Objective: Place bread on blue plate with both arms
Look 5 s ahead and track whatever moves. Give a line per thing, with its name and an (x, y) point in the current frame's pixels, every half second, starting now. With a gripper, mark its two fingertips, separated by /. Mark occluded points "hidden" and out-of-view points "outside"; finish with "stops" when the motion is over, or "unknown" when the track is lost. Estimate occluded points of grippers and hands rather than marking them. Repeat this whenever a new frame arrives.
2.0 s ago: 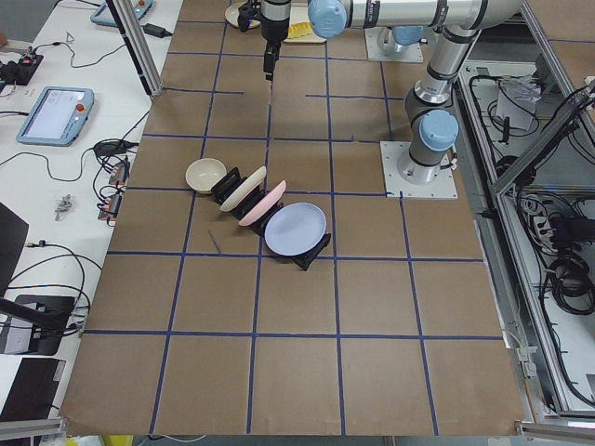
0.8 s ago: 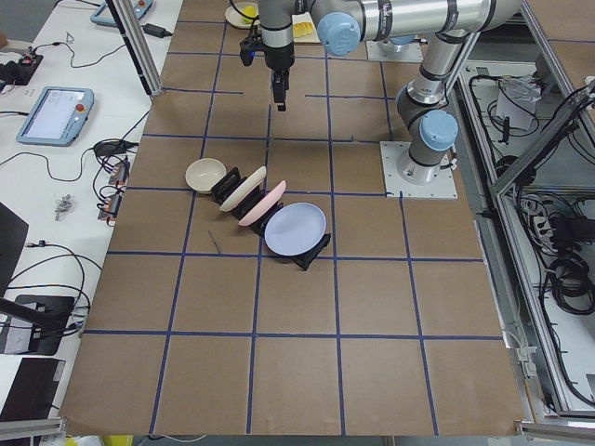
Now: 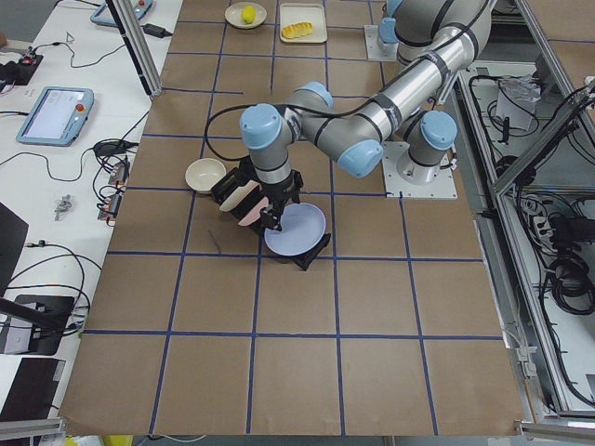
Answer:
blue plate: (295, 229) (295, 229) (295, 229) (295, 229) (295, 229) (296, 227) (302, 221) (309, 215) (313, 192) (314, 147) (304, 109)
yellow bread: (297, 31) (297, 31) (297, 31) (297, 31) (297, 31) (297, 31) (297, 31) (297, 31) (297, 30) (297, 28) (293, 17)
left gripper: (276, 229)/(270, 222) (262, 250)/(255, 244) (261, 259)/(255, 252) (269, 259)/(264, 250) (276, 258)/(271, 249) (281, 254)/(277, 246) (286, 247)/(283, 241) (292, 240)/(289, 235) (295, 216)/(292, 212) (294, 170)/(292, 166) (287, 130)/(286, 127)
right gripper: outside (302, 7)/(301, 2) (302, 16)/(300, 9) (301, 29)/(299, 21) (302, 34)/(299, 26) (302, 34)/(299, 26) (302, 35)/(299, 26) (301, 35)/(299, 27) (301, 34)/(298, 26) (299, 32)/(297, 24) (295, 21)/(293, 14)

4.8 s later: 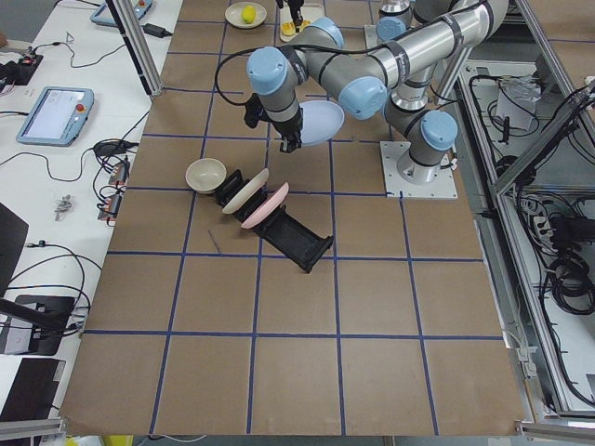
blue plate: (315, 123) (291, 94) (289, 93) stops
yellow bread: (297, 27) (289, 5) hidden hidden hidden (287, 12) (287, 31) (288, 51) (289, 69) (290, 86) (290, 92)
left gripper: (294, 145)/(292, 141) (279, 113)/(279, 110) (284, 113)/(284, 109) (284, 114)/(284, 109) (282, 115)/(282, 107) (279, 113)/(279, 104) (278, 102)/(278, 93) (276, 91)/(276, 83) (275, 80)/(275, 74) stops
right gripper: (298, 31)/(297, 23) (291, 9)/(290, 3) outside outside outside (287, 17)/(287, 8) (288, 36)/(287, 28) (289, 55)/(288, 47) (290, 74)/(289, 66) (292, 90)/(291, 82) (292, 97)/(291, 88)

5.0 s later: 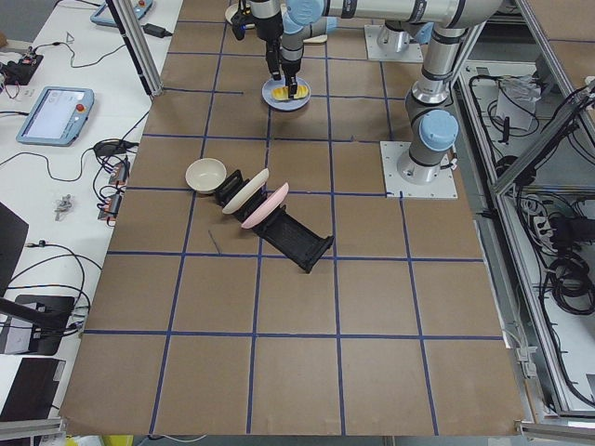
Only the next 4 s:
right gripper: (292, 98)/(291, 88) (290, 93)/(289, 84) (288, 87)/(287, 78) (281, 54)/(280, 46) outside outside outside outside outside

